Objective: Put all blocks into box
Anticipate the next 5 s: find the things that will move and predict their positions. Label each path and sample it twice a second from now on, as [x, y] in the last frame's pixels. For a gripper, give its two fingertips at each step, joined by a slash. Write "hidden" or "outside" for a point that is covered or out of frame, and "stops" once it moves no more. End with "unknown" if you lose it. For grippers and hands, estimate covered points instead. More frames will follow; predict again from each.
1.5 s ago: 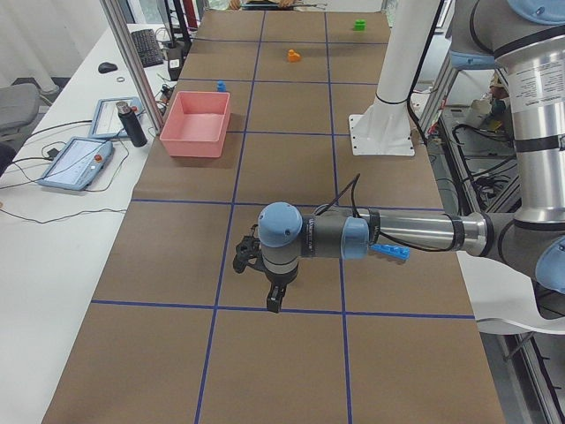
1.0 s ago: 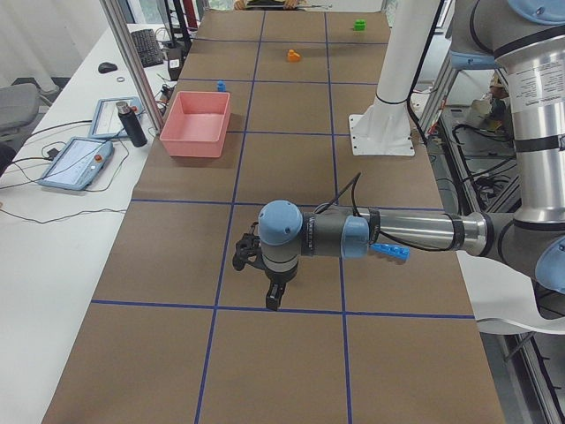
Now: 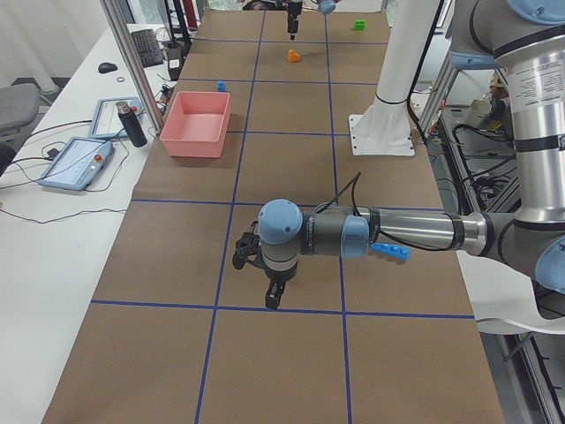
orange block: [293, 56] [293, 56] [293, 56] [293, 56] [292, 56] [282, 56] [257, 61] [232, 76] [209, 90] [212, 104] [214, 115]
robot's left gripper: [275, 303]/[286, 273] [275, 303]/[286, 272] [275, 303]/[286, 272] [275, 303]/[286, 272] [275, 302]/[286, 272] [275, 302]/[286, 272] [275, 302]/[286, 272] [275, 302]/[286, 272] [274, 301]/[285, 271] [273, 301]/[285, 271] [259, 292]/[275, 264]
robot's right gripper: [294, 39]/[291, 32] [296, 52]/[293, 44] [297, 55]/[294, 48] [298, 57]/[295, 51] [296, 57]/[295, 54] [286, 56]/[285, 53] [260, 60]/[261, 59] [229, 75]/[233, 73] [210, 90]/[213, 86] [209, 104]/[211, 99] [208, 107]/[212, 97]

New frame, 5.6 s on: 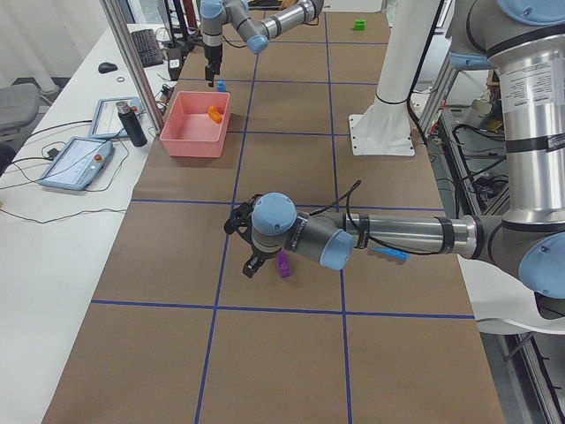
purple block: [283, 265] [283, 265] [283, 265] [283, 264] [282, 260] [270, 237] [240, 189] [210, 140] [202, 123] [200, 126] [200, 132]
robot's left gripper: [256, 266]/[275, 243] [266, 265]/[288, 248] [272, 269]/[295, 257] [272, 271]/[293, 261] [278, 268]/[286, 263] [271, 243]/[277, 236] [245, 188]/[245, 179] [218, 145]/[217, 138] [206, 126]/[206, 120] [212, 124]/[214, 114] [219, 127]/[226, 112]
robot's right gripper: [215, 84]/[220, 73] [241, 54]/[243, 43] [260, 35]/[260, 24] [264, 33]/[263, 23] [264, 33]/[264, 23] [264, 34]/[263, 23] [263, 36]/[262, 25] [258, 41]/[258, 31] [257, 42]/[257, 32] [249, 49]/[249, 38] [231, 65]/[233, 55]

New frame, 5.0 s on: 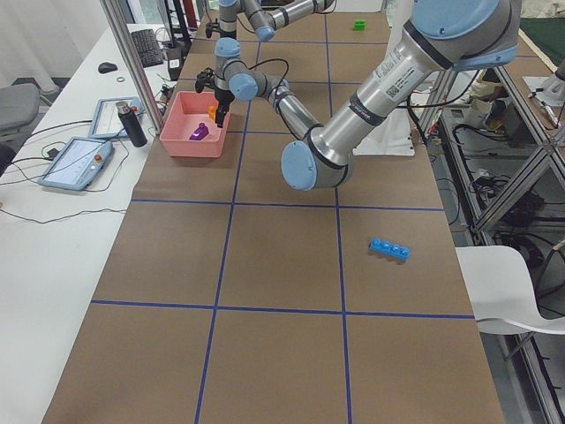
small blue block: hidden hidden hidden hidden [202, 77] [191, 79] [194, 94] [198, 109] [199, 114] stops
robot's left gripper: [220, 128]/[226, 113] [224, 129]/[230, 114] [224, 130]/[230, 115] [224, 130]/[231, 115] [229, 138]/[236, 122] [231, 138]/[237, 122] [235, 142]/[242, 125] [254, 149]/[260, 132] [279, 171]/[286, 153] [313, 201]/[322, 186] [340, 219]/[351, 204]
robot's right gripper: [229, 67]/[231, 57] [223, 84]/[227, 74] [224, 92]/[228, 83] [220, 86]/[222, 82] [202, 73]/[206, 70] [189, 85]/[193, 82] [191, 95]/[197, 88] [201, 87]/[209, 76] [221, 73]/[226, 62] [240, 54]/[243, 44] [246, 45]/[249, 35]

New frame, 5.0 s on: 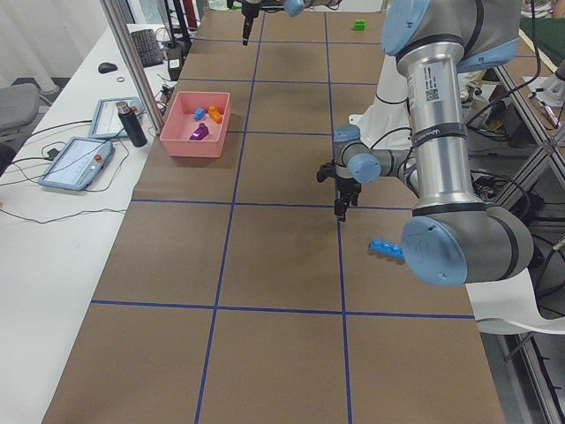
long blue block: [389, 250] [389, 250] [389, 250] [389, 250] [389, 250] [390, 250] [390, 251] [366, 221] [333, 181] [301, 140] [258, 119]
robot's left gripper: [341, 220]/[353, 206] [352, 238]/[364, 224] [369, 249]/[379, 231] [377, 249]/[386, 231] [380, 254]/[388, 237] [383, 252]/[388, 242] [384, 253]/[388, 244] [383, 243]/[386, 236] [350, 201]/[352, 193] [298, 144]/[299, 137] [253, 117]/[253, 111]
robot's right gripper: [246, 45]/[249, 35] [247, 45]/[249, 35] [246, 45]/[249, 35] [246, 45]/[249, 35] [246, 45]/[248, 35] [246, 45]/[248, 35] [245, 45]/[248, 35] [246, 45]/[248, 35] [248, 42]/[249, 32] [256, 32]/[255, 21] [267, 21]/[264, 10]

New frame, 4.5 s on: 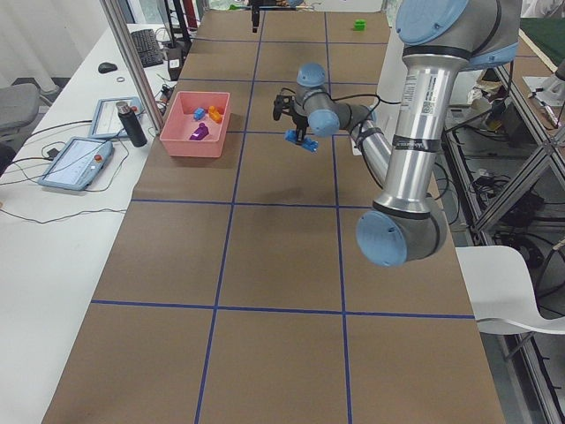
long blue block: [301, 140] [259, 120] [221, 101] hidden hidden hidden hidden hidden hidden hidden hidden
robot's left gripper: [298, 145]/[300, 138] [253, 117]/[254, 111] [205, 108]/[205, 102] [195, 117]/[195, 111] [211, 116]/[213, 100] [235, 138]/[240, 120] [250, 164]/[258, 146] [254, 165]/[262, 147] stops
robot's right gripper: [256, 32]/[255, 21] [266, 21]/[264, 10] [277, 19]/[274, 9] [286, 20]/[283, 11] [293, 21]/[290, 12] [315, 20]/[313, 11] [342, 21]/[340, 13] [355, 20]/[354, 13] [356, 22]/[354, 15] [360, 23]/[357, 17] [362, 23]/[358, 17]

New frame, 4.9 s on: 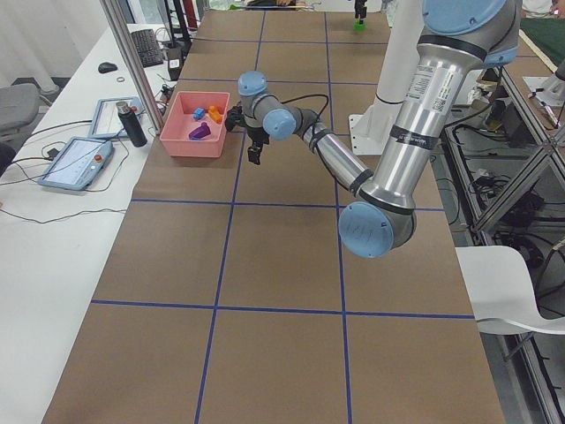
green block: [359, 25] [359, 25] [359, 25] [359, 25] [354, 25] [338, 23] [308, 19] [278, 14] [256, 19] [240, 39] [225, 62]
robot's left gripper: [257, 164]/[266, 146] [258, 163]/[267, 145] [258, 163]/[267, 144] [259, 164]/[268, 146] [261, 168]/[269, 150] [267, 177]/[276, 158] [260, 194]/[273, 175] [250, 212]/[263, 192] [245, 242]/[258, 219] [245, 294]/[262, 268] [251, 308]/[267, 280]
robot's right gripper: [363, 23]/[359, 17] [360, 24]/[357, 19] [360, 24]/[358, 20] [360, 24]/[358, 21] [356, 23]/[354, 20] [340, 24]/[338, 22] [303, 19]/[302, 17] [271, 13]/[270, 10] [252, 18]/[253, 16] [245, 34]/[246, 32] [230, 60]/[233, 57]

